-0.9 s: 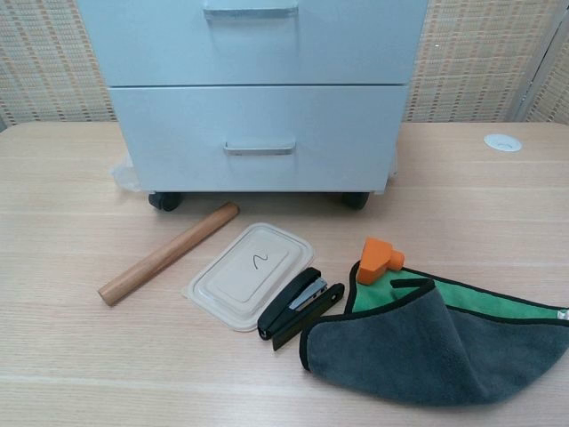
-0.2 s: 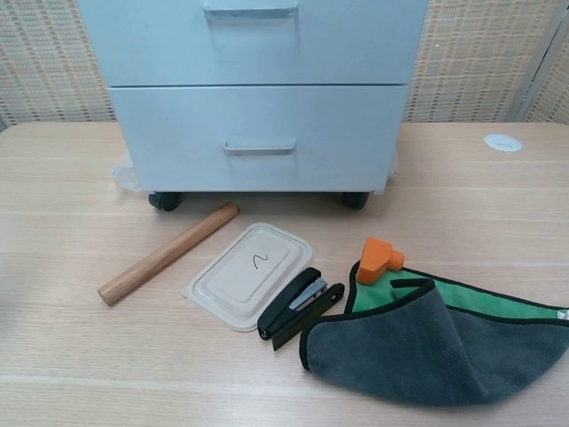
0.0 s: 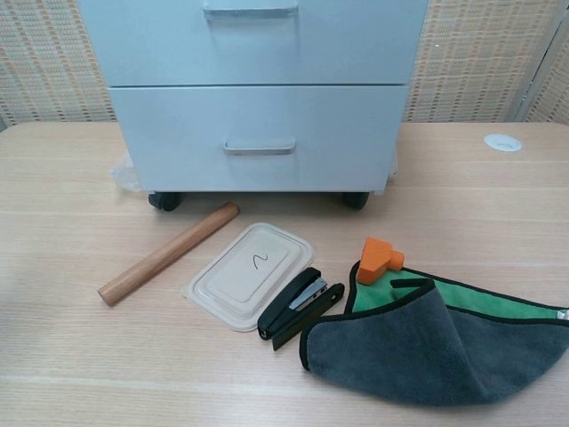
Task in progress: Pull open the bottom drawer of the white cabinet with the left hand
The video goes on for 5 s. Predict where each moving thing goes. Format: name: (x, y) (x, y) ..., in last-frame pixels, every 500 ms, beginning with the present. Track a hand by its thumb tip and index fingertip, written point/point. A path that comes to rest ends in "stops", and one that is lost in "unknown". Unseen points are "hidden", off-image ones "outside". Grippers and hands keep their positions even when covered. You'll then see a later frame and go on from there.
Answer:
white drawer with handle: (260, 138) (260, 138) (260, 138) (260, 138) (260, 138) (260, 140) (258, 147) (256, 156) (255, 163) (253, 173) (253, 173)
left robot hand: outside (97, 104)/(134, 96) (198, 133)/(234, 117) (231, 137)/(260, 124) (229, 151)/(252, 143) (226, 160)/(250, 152) (213, 181)/(237, 169) (207, 194)/(234, 184) (201, 205)/(230, 197) (196, 222)/(229, 214) (171, 167)/(203, 167)

